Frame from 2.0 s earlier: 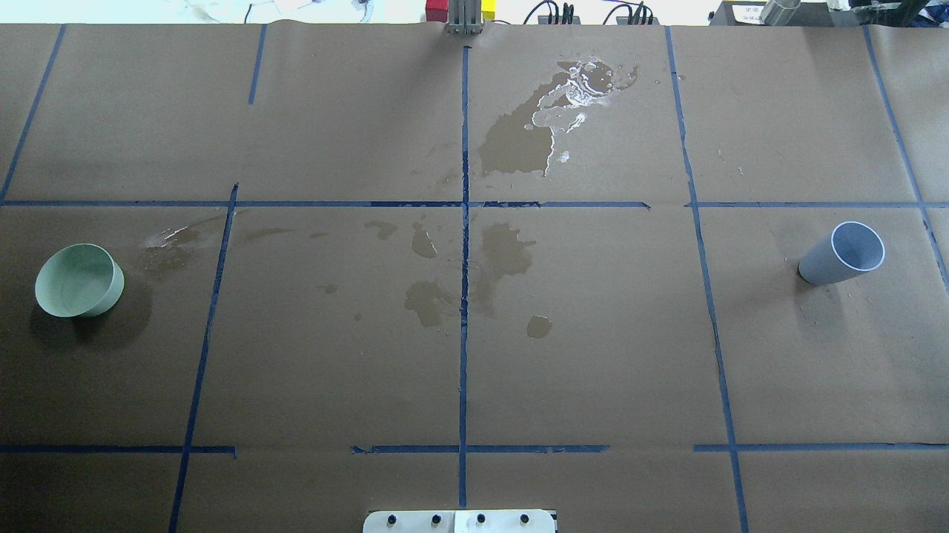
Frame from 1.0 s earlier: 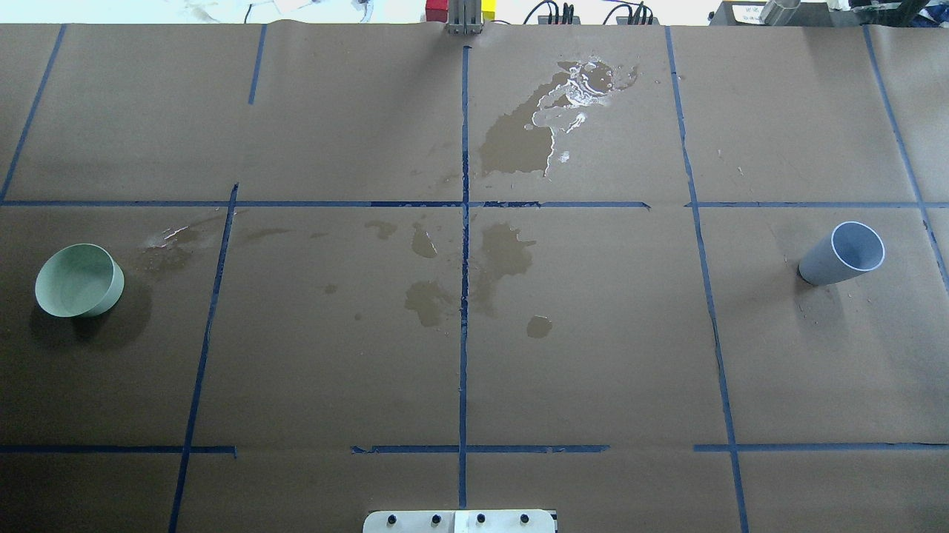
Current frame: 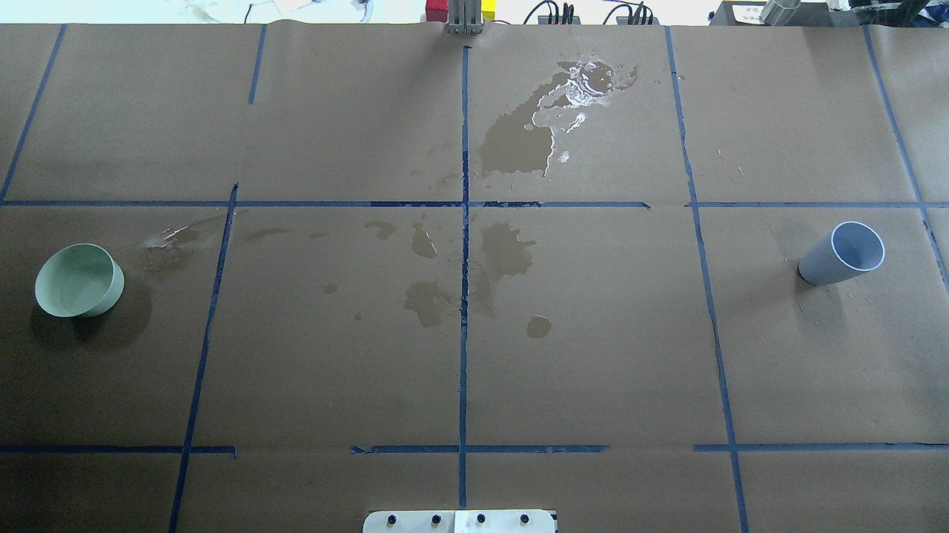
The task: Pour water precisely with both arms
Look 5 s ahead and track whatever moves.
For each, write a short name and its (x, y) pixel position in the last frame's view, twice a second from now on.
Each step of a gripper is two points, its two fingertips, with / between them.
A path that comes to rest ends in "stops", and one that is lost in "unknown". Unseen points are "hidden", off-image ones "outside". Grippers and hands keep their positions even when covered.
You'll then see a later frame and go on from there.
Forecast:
mint green bowl: (80, 281) (80, 281) (80, 281) (80, 281) (80, 281) (191, 242) (318, 232) (426, 247) (458, 247) (465, 245) (466, 244)
robot's left gripper: outside outside outside/(25, 269) (12, 279)/(60, 281) (44, 283)/(63, 283) (141, 235)/(143, 235) (298, 242)/(299, 241) (399, 255)/(401, 255) (428, 252)/(429, 252) (431, 249)/(439, 249) (409, 227)/(457, 223)
robot's right gripper: outside outside outside outside outside outside outside outside outside outside (941, 237)/outside

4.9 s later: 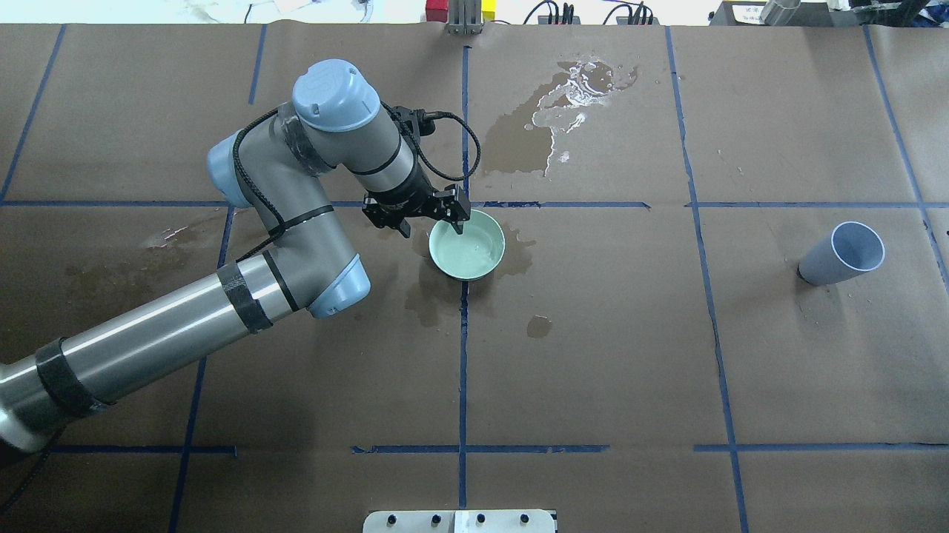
robot's left gripper: (413, 233)/(457, 230) (397, 212)/(447, 207) (387, 206)/(438, 201) (374, 212)/(425, 205) (369, 214)/(421, 207) (368, 214)/(420, 207) (364, 215)/(416, 209) stops
robot's right gripper: outside (870, 235)/(907, 215) (856, 234)/(901, 222) (859, 251)/(907, 245) (841, 259)/(894, 256) (841, 273)/(899, 271) (828, 273)/(886, 272) (805, 267)/(860, 267) (797, 266)/(852, 265) (811, 262)/(866, 262) (812, 244)/(868, 246)

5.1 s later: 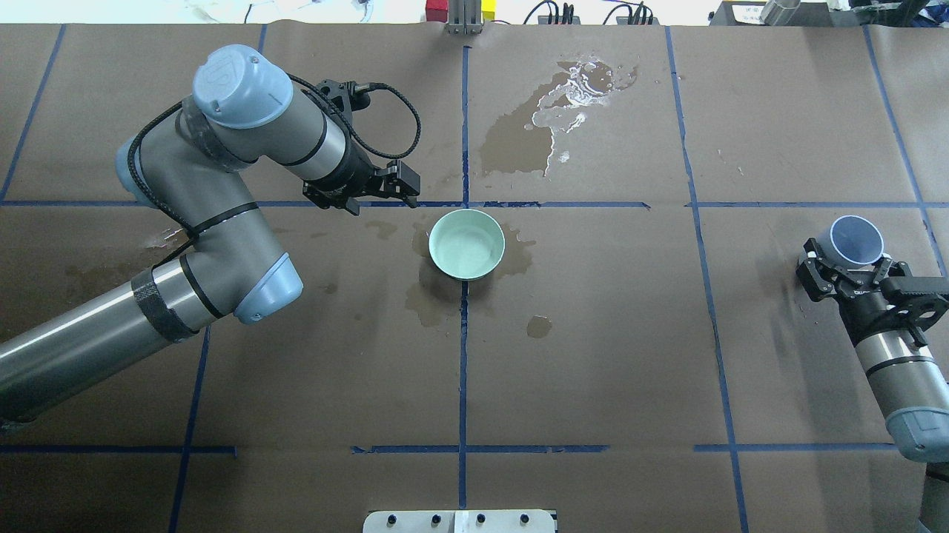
tall blue cup: (844, 247) (839, 243) (838, 238) (772, 201) (679, 178) (617, 175) (585, 181) (554, 187) (538, 193) (536, 199) (533, 204)
robot's left gripper: (360, 210)/(412, 203) (357, 211)/(408, 204) (356, 211)/(408, 205) (355, 210)/(407, 204) (346, 207)/(397, 200) (334, 200)/(386, 192) stops
robot's right gripper: (809, 242)/(864, 244) (804, 231)/(859, 234) (808, 225)/(856, 226) (755, 192)/(805, 185) (643, 156)/(693, 144) (554, 177)/(602, 156) (536, 191)/(578, 161) (521, 191)/(556, 156) (510, 198)/(536, 159) (505, 207)/(521, 167) (507, 212)/(519, 172)

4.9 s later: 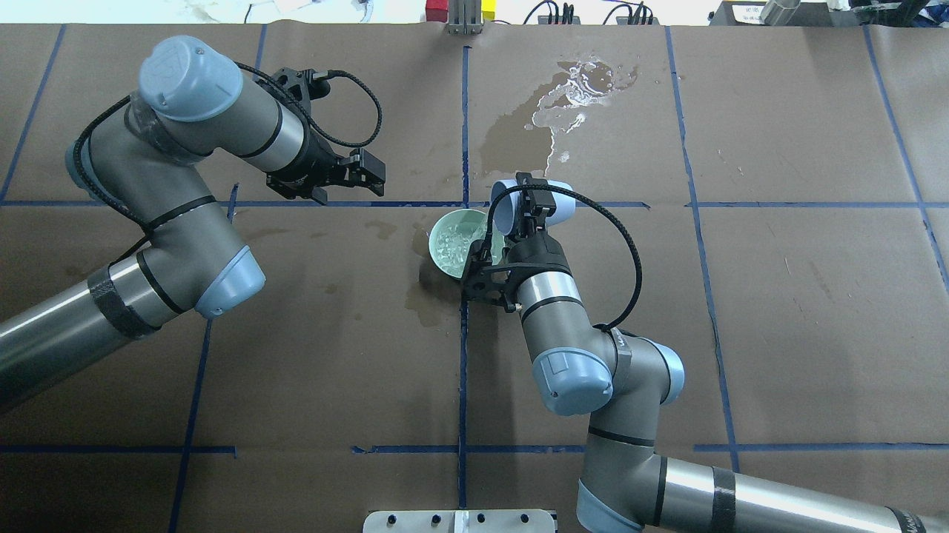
tall blue cup: (534, 204) (529, 204) (518, 210) (535, 206) (611, 200) (699, 197) (787, 196) (844, 195) (831, 197) (844, 203) (852, 208)
robot's right gripper: (506, 211)/(519, 172) (502, 211)/(517, 171) (493, 214)/(525, 179) (507, 205)/(551, 177) (580, 193)/(633, 175) (667, 188)/(720, 176) (755, 187)/(807, 177) (813, 187)/(862, 180) (796, 188)/(843, 182) (813, 194)/(859, 190) (820, 198)/(865, 195)

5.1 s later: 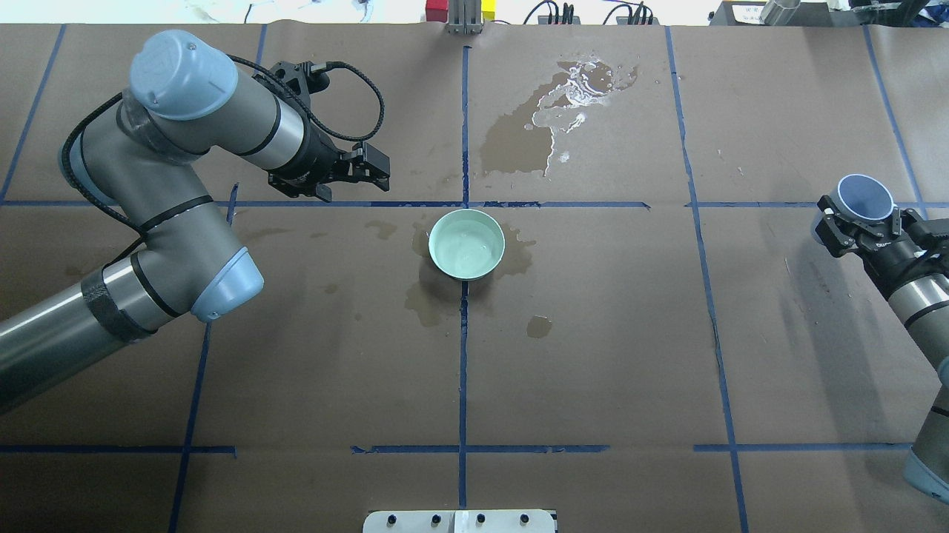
tall blue cup: (853, 209) (856, 218) (859, 226) (862, 234) stops
robot's left gripper: (333, 196)/(386, 186) (330, 198)/(382, 187) (328, 199)/(381, 188) (325, 202)/(377, 191) (324, 202)/(377, 192) (325, 202)/(377, 191) (327, 204)/(380, 193) (357, 215)/(409, 203) (393, 241)/(445, 229) (413, 259)/(455, 249) (429, 258)/(446, 254)
robot's right gripper: (821, 199)/(866, 196) (829, 206)/(873, 203) (829, 216)/(873, 212) (830, 225)/(878, 221) (850, 236)/(899, 230) (859, 232)/(907, 224) (858, 212)/(908, 205) (871, 166)/(926, 160) (919, 125)/outside outside outside

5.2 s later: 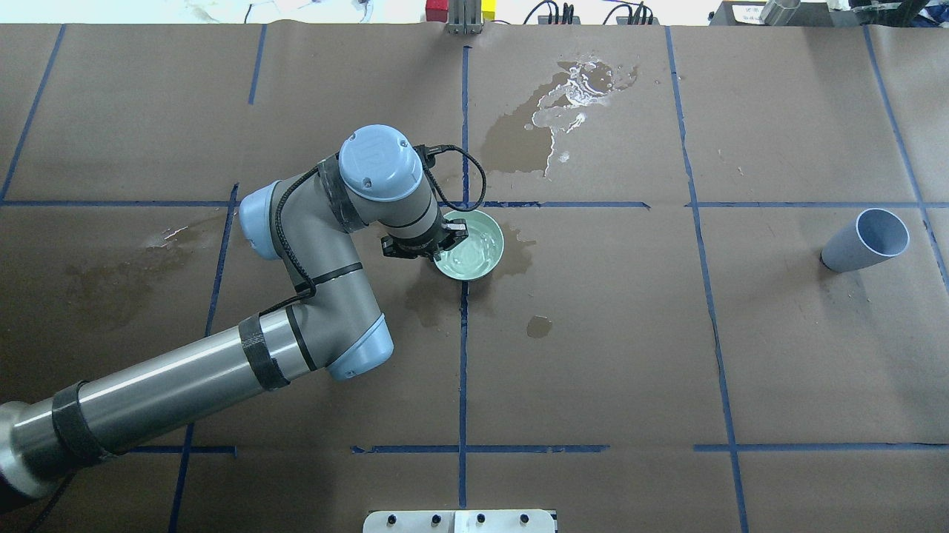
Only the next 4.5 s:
mint green bowl: (466, 244) (435, 232) (390, 217) (295, 219) (187, 229) (117, 256) (92, 277) stops
robot's left gripper: (433, 256)/(437, 255) (418, 243)/(419, 243) (353, 226)/(354, 226) (265, 226)/(266, 226) (160, 230)/(161, 230) (87, 258)/(88, 258) (64, 276)/(65, 276) (46, 275)/(61, 276) outside/(18, 224) outside

